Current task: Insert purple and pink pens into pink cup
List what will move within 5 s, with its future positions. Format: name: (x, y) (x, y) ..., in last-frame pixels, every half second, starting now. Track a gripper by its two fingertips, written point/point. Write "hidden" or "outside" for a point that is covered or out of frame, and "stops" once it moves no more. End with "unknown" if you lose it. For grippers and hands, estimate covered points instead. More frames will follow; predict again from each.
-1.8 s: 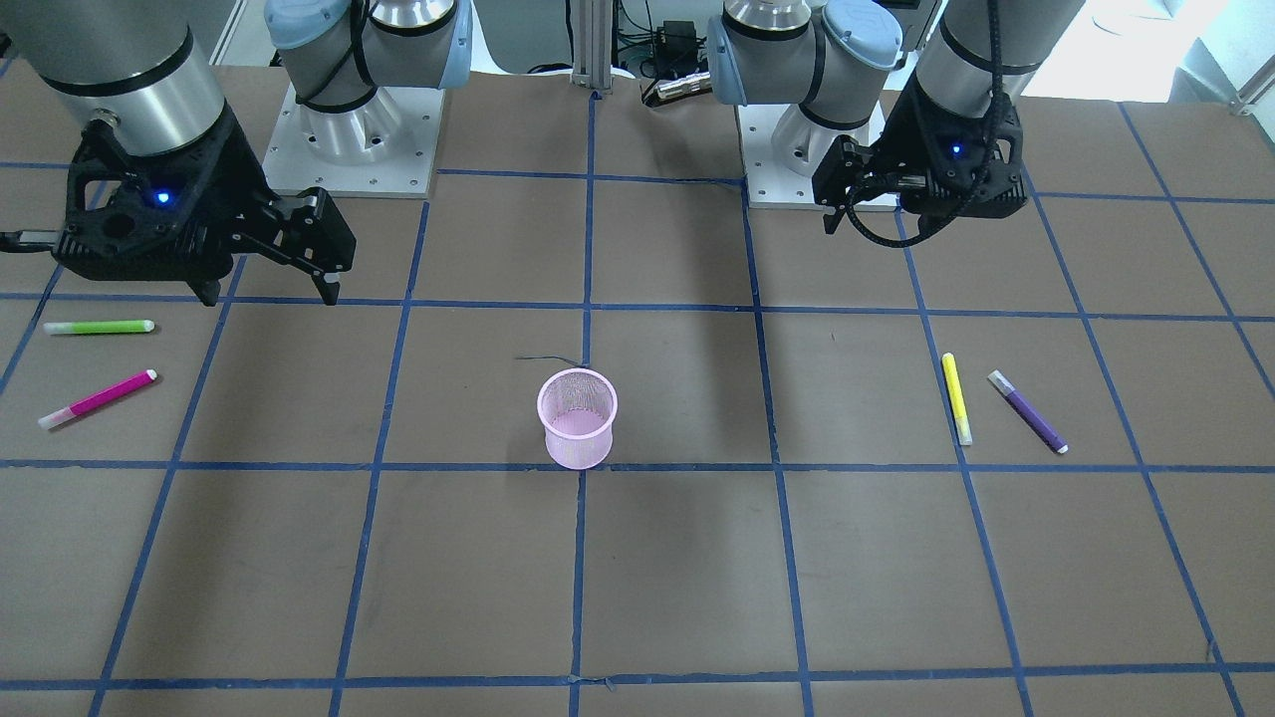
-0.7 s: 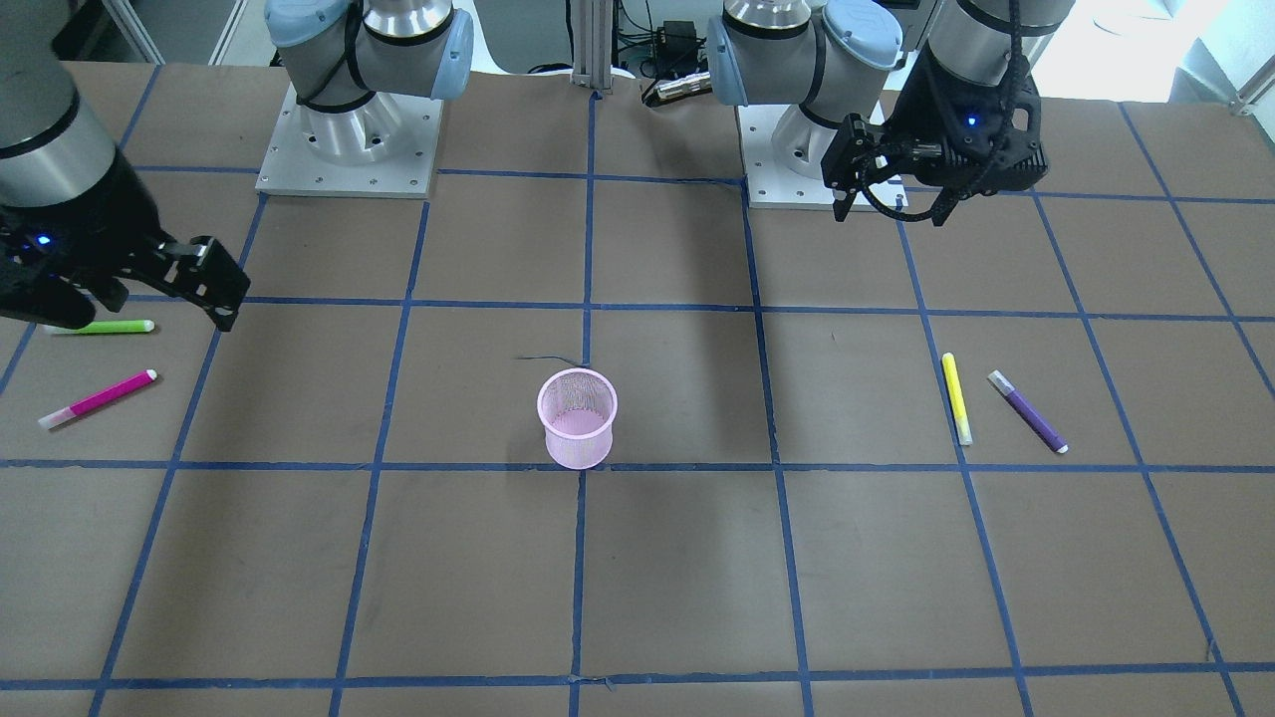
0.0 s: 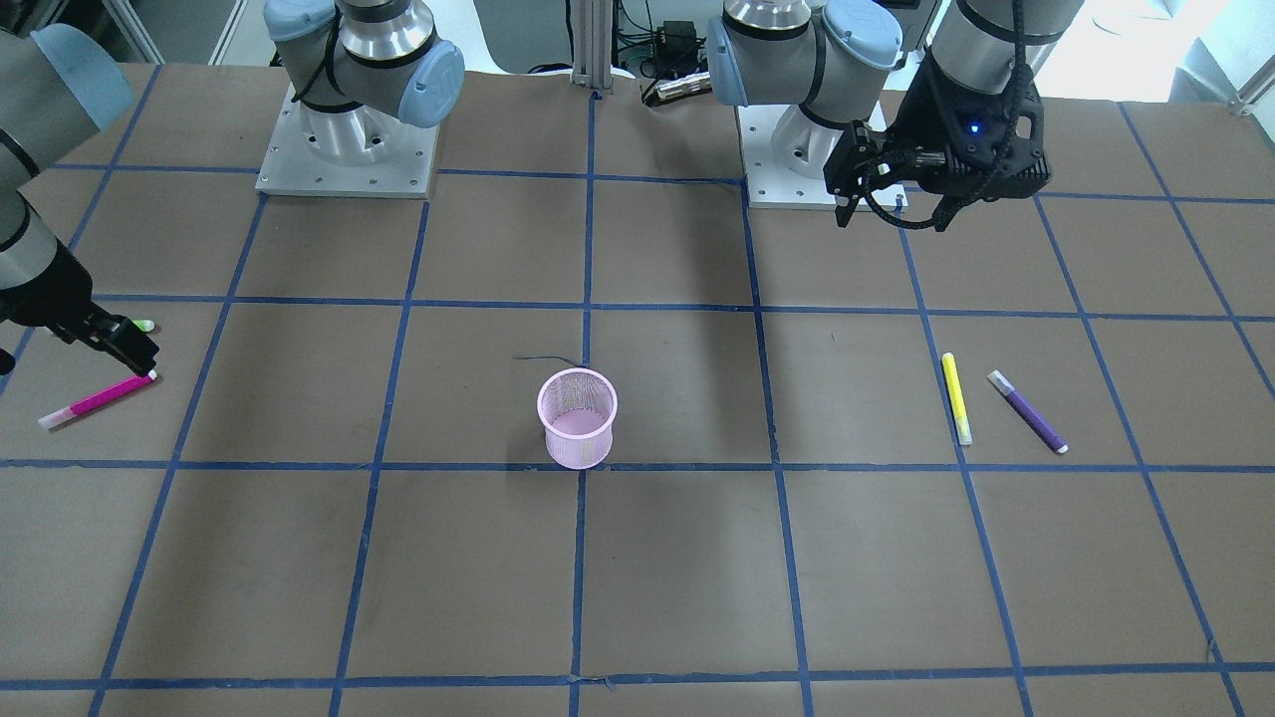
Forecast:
pink pen: (98, 400) (98, 400) (98, 400) (94, 395) (90, 389) (164, 380) (370, 367) (494, 362) (582, 365) (588, 385) (592, 403)
robot's left gripper: (930, 228)/(842, 224) (941, 233)/(853, 230) (978, 238)/(894, 242) (1021, 239)/(942, 250) (1063, 237)/(988, 255) (1103, 262)/(1032, 288) (1127, 339)/(1064, 368) (1142, 366)/(1089, 399) (1147, 387)/(1099, 422) (1130, 405)/(1086, 440) (1097, 428)/(1060, 464)
robot's right gripper: (145, 368)/(77, 336) (151, 381)/(96, 348) (157, 393)/(107, 364) (148, 379)/(130, 369) (113, 365)/(102, 359) (190, 337)/(179, 331) (425, 319)/(415, 312) (588, 306)/(579, 298) (620, 330)/(612, 320) (635, 335)/(628, 325) (643, 347)/(629, 324)

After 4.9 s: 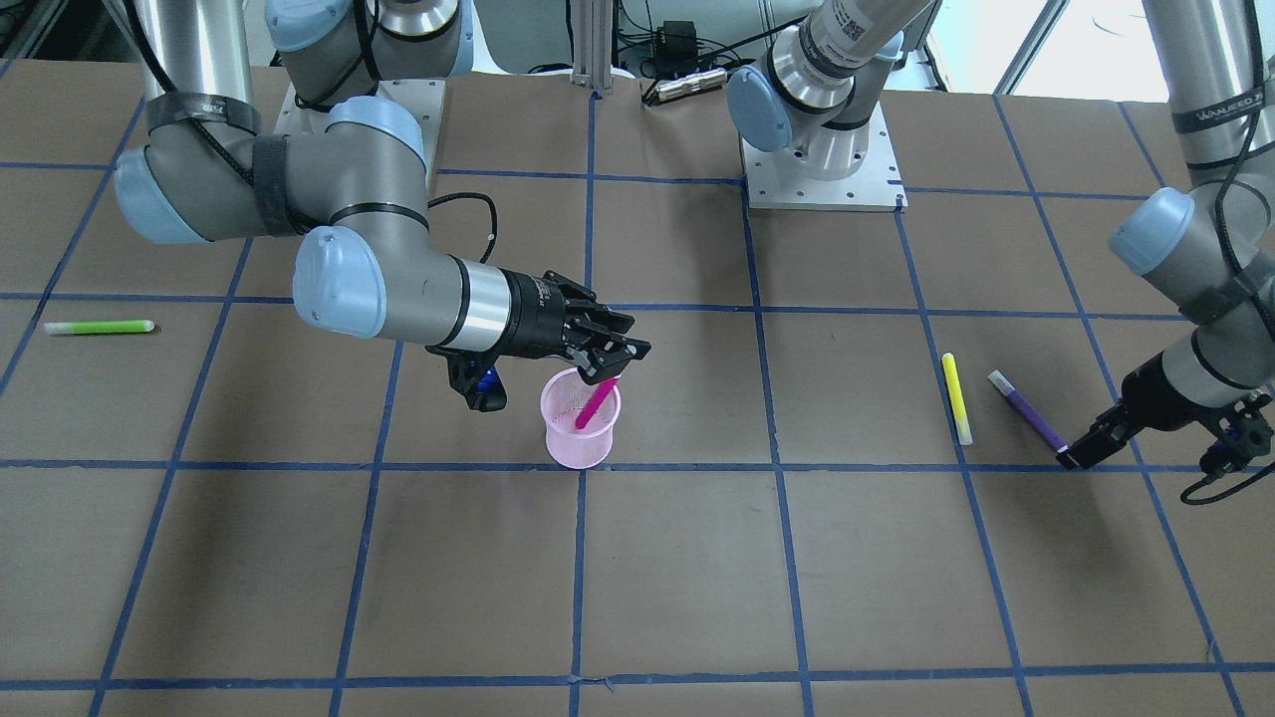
purple pen: (1028, 412) (1028, 412) (1024, 410) (1030, 416) (1072, 445) (1001, 480) (855, 488) (707, 465) (623, 438) (599, 421) (590, 419)
robot's left gripper: (1101, 427)/(1063, 463) (1075, 433)/(1041, 467) (1060, 441)/(1042, 459) (1055, 438)/(1048, 444) (1139, 474)/(1130, 481) (1073, 526)/(1060, 533) (878, 536)/(864, 545) (729, 499)/(715, 508) (653, 462)/(640, 471) (631, 436)/(618, 445) (626, 434)/(614, 442)
robot's right gripper: (642, 344)/(631, 327) (621, 386)/(588, 332) (533, 367)/(473, 328) (372, 335)/(273, 316) (336, 321)/(229, 307) (326, 340)/(219, 330) (322, 334)/(215, 332) (320, 322)/(214, 323) (313, 320)/(204, 321) stops

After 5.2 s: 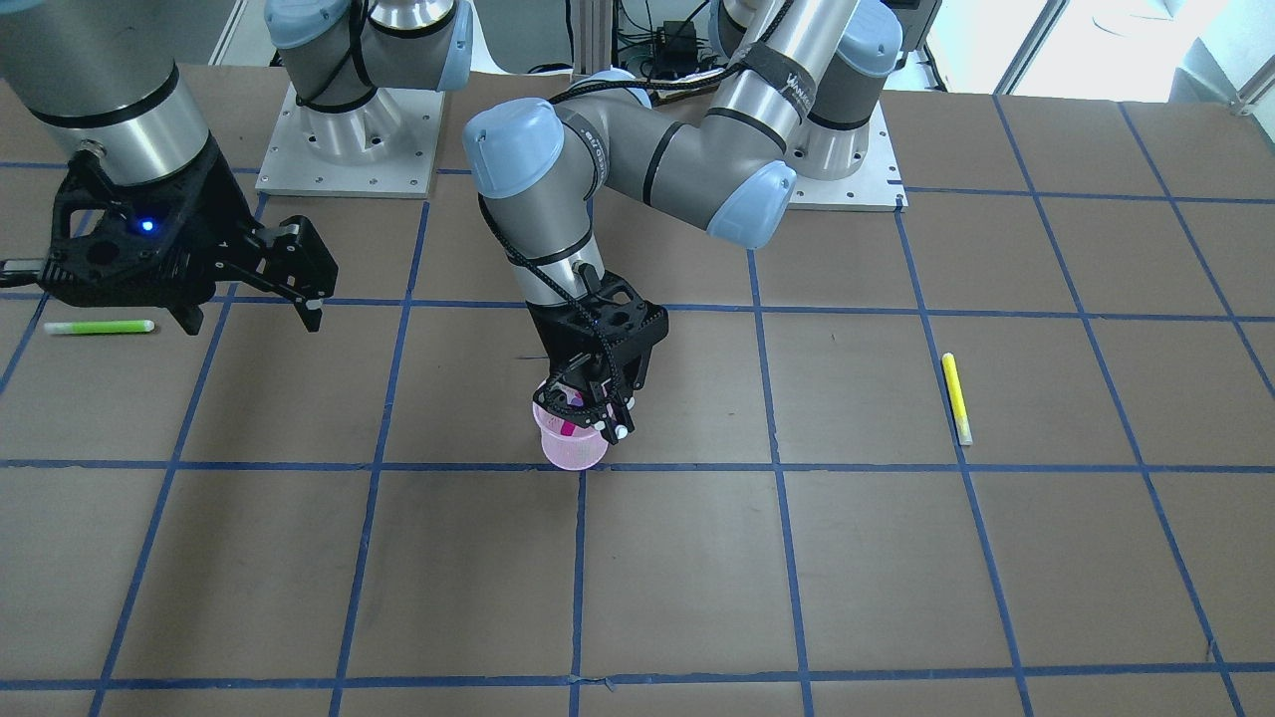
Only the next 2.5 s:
robot's left gripper: (624, 431)/(612, 440) (625, 420)/(595, 440) (657, 402)/(582, 440) (774, 438)/(689, 453) (911, 395)/(820, 391) (942, 290)/(852, 279)

